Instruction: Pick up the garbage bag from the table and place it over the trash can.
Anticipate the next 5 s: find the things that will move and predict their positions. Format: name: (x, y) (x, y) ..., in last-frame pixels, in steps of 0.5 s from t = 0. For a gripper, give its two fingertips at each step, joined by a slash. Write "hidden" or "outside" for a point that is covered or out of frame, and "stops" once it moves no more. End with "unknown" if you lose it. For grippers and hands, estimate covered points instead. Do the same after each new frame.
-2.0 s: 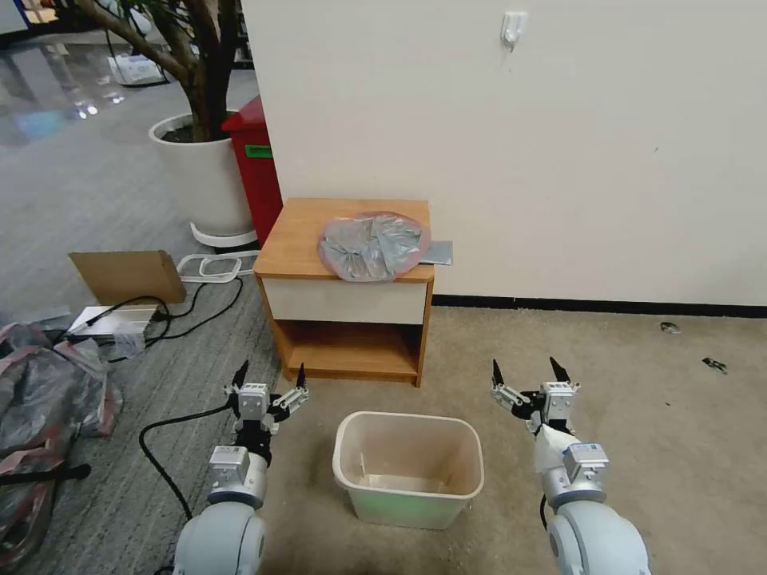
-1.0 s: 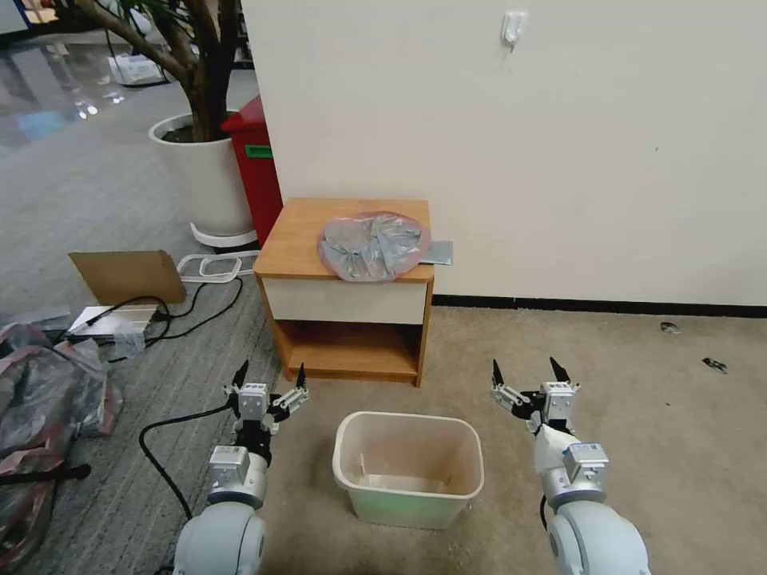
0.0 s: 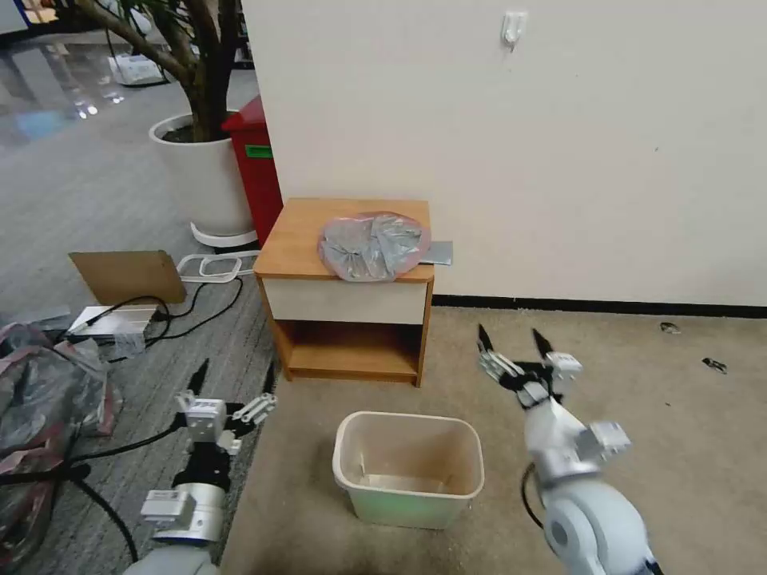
gray garbage bag with pink rim: (375, 247) (375, 247) (375, 247) (375, 247) (375, 247) (367, 273) (359, 299) (353, 353) (347, 426) (350, 453) (354, 458)
robot's left gripper: (207, 363)/(271, 365) (167, 361)/(238, 360) (163, 368)/(235, 367) (177, 374)/(247, 373) (182, 381)/(251, 380) (184, 383)/(252, 382) (187, 382)/(255, 380) (178, 378)/(248, 376) (181, 377)/(252, 374) stops
robot's right gripper: (530, 330)/(479, 324) (473, 294)/(442, 274) (455, 278)/(429, 255) (448, 268)/(430, 251) (438, 255)/(435, 253) (442, 253)/(441, 253) (434, 280)/(434, 280) (411, 367)/(411, 367) (409, 435)/(409, 435) (427, 442)/(424, 441) (450, 447)/(421, 443)

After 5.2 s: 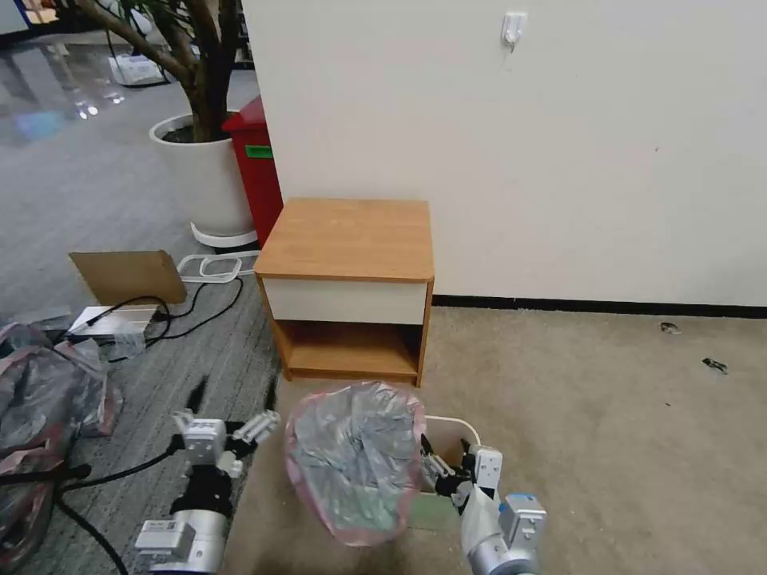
gray garbage bag with pink rim: (356, 460) (358, 460) (359, 460) (361, 460) (363, 460) (368, 461) (368, 462) (368, 462) (375, 461) (378, 458) (374, 453)
robot's left gripper: (213, 381)/(278, 382) (261, 369)/(318, 375) (293, 409)/(345, 408) (304, 430)/(353, 430) (299, 432)/(348, 435) (307, 436)/(355, 442) (300, 437)/(348, 442) (297, 422)/(348, 427) (321, 431)/(364, 435) (334, 435)/(363, 439) (347, 441)/(352, 441)
robot's right gripper: (464, 442)/(423, 437) (481, 416)/(431, 407) (472, 413)/(421, 404) (476, 418)/(425, 409) (485, 418)/(434, 408) (495, 418)/(443, 409) (497, 419)/(443, 409) (489, 421)/(436, 412) (502, 427)/(447, 417) stops

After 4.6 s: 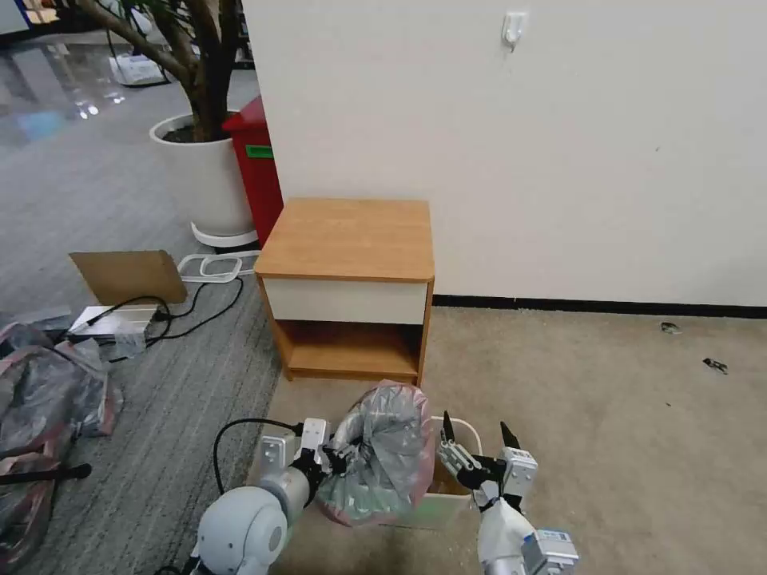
gray garbage bag with pink rim: (379, 458) (372, 452) (366, 447) (360, 443) (358, 442) (358, 444) (356, 446) (357, 447) (366, 424) (379, 423) (393, 413)
beige plastic trash can: (407, 468) (405, 459) (403, 450) (401, 441) (401, 439) (401, 440) (399, 442) (393, 441) (392, 444) (392, 442) (392, 432)
robot's left gripper: (337, 437)/(362, 440) (347, 441)/(349, 441) (331, 408)/(334, 409) (337, 398)/(340, 399) (335, 396)/(338, 396) (336, 398)/(338, 399) (334, 400)/(337, 400) (330, 401)/(332, 401) (330, 404)/(332, 405) (328, 401)/(330, 401) (327, 396)/(330, 397)
robot's right gripper: (502, 426)/(446, 415) (502, 424)/(447, 413) (453, 422)/(399, 420) (426, 431)/(374, 437) (424, 423)/(376, 425) (407, 423)/(374, 423) (391, 422)/(386, 422) (389, 426)/(389, 426) (406, 391)/(405, 391) (441, 377)/(441, 377) (468, 375)/(468, 375)

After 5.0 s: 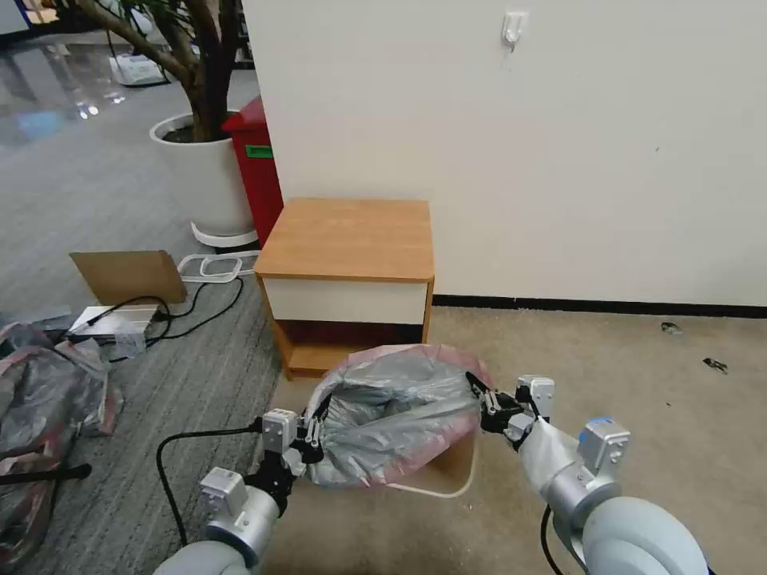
gray garbage bag with pink rim: (393, 413) (398, 413) (399, 413) (389, 406) (378, 396) (367, 394) (366, 389) (358, 383) (358, 390) (362, 395) (365, 397)
beige plastic trash can: (392, 432) (390, 425) (388, 418) (384, 407) (373, 397) (363, 394) (362, 391) (362, 385) (364, 391) (368, 396) (370, 398)
robot's left gripper: (327, 396)/(330, 397) (323, 390)/(325, 390) (324, 384)/(326, 384) (319, 374)/(322, 374) (307, 371)/(310, 370) (299, 376)/(301, 376) (299, 374)/(301, 373) (294, 383)/(295, 382) (296, 394)/(297, 393) (305, 397)/(306, 396) (306, 397)/(308, 396)
robot's right gripper: (468, 375)/(468, 375) (476, 382)/(476, 382) (489, 395)/(489, 395) (502, 408)/(478, 411) (537, 424)/(484, 430) (541, 405)/(494, 385) (476, 446)/(429, 434) (471, 410)/(438, 388) (456, 403)/(427, 380) (441, 392)/(412, 370) (432, 380)/(414, 367)

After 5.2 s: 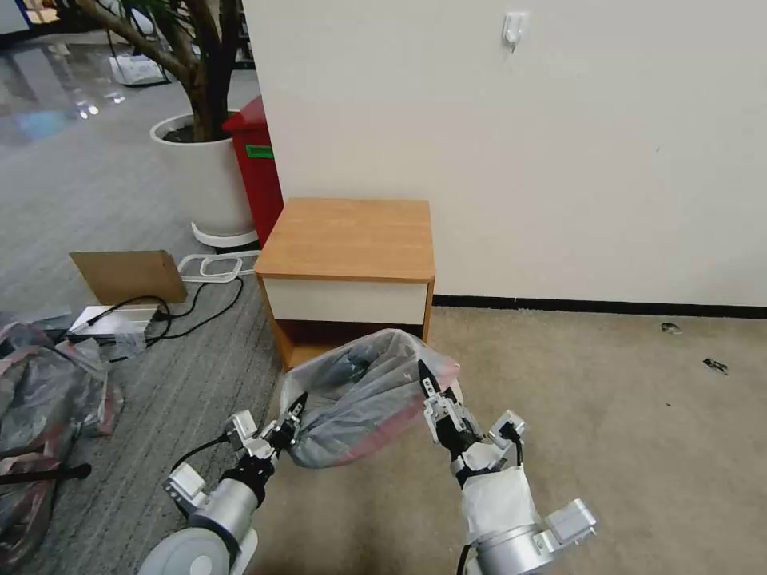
beige plastic trash can: (370, 399) (366, 395) (363, 389) (364, 383) (369, 385) (368, 388) (363, 393) (364, 392) (365, 391) (368, 391) (373, 393)
robot's left gripper: (305, 397)/(307, 396) (302, 393)/(304, 392) (298, 384)/(299, 383) (300, 382)/(302, 381) (309, 387)/(310, 386) (308, 389)/(309, 388) (302, 387)/(303, 386) (303, 387)/(304, 386) (303, 388)/(305, 386) (306, 389)/(307, 388) (316, 390)/(317, 389)
robot's right gripper: (434, 374)/(422, 366) (430, 371)/(430, 371) (432, 376)/(432, 376) (448, 378)/(448, 378) (471, 367)/(471, 367) (466, 340)/(452, 335) (452, 364)/(428, 358) (445, 359)/(427, 351) (433, 352)/(425, 349) (432, 349)/(432, 349) (443, 349)/(443, 349)

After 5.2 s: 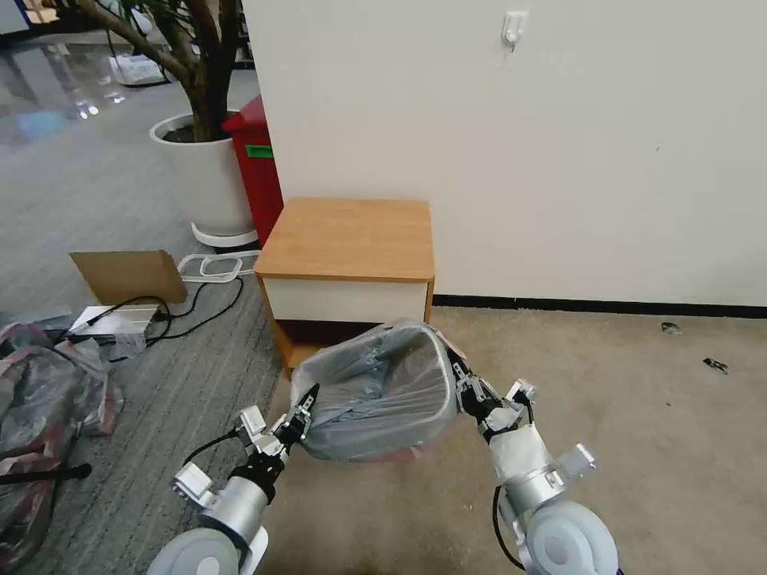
gray garbage bag with pink rim: (375, 393) (380, 395) (385, 395) (388, 394) (379, 401) (367, 410) (358, 418) (365, 423) (372, 429) (381, 434) (391, 436)
beige plastic trash can: (375, 394) (380, 397) (384, 397) (387, 397) (378, 404) (366, 413) (358, 422) (365, 427) (372, 432) (381, 437) (391, 440)
robot's left gripper: (318, 389)/(320, 388) (324, 387)/(326, 386) (328, 385)/(330, 384) (332, 385)/(333, 383) (316, 390)/(318, 388) (301, 406)/(303, 405) (293, 400)/(295, 400) (300, 397)/(302, 397) (310, 402)/(312, 402) (320, 406)/(323, 406) (331, 406)/(333, 406)
robot's right gripper: (447, 352)/(447, 352) (454, 364)/(454, 364) (458, 365)/(457, 365) (464, 361)/(463, 361) (471, 355)/(453, 361) (514, 330)/(463, 344) (446, 299)/(405, 334) (398, 395)/(394, 406) (368, 428)/(368, 428) (366, 429)/(366, 429) (360, 429)/(360, 430)

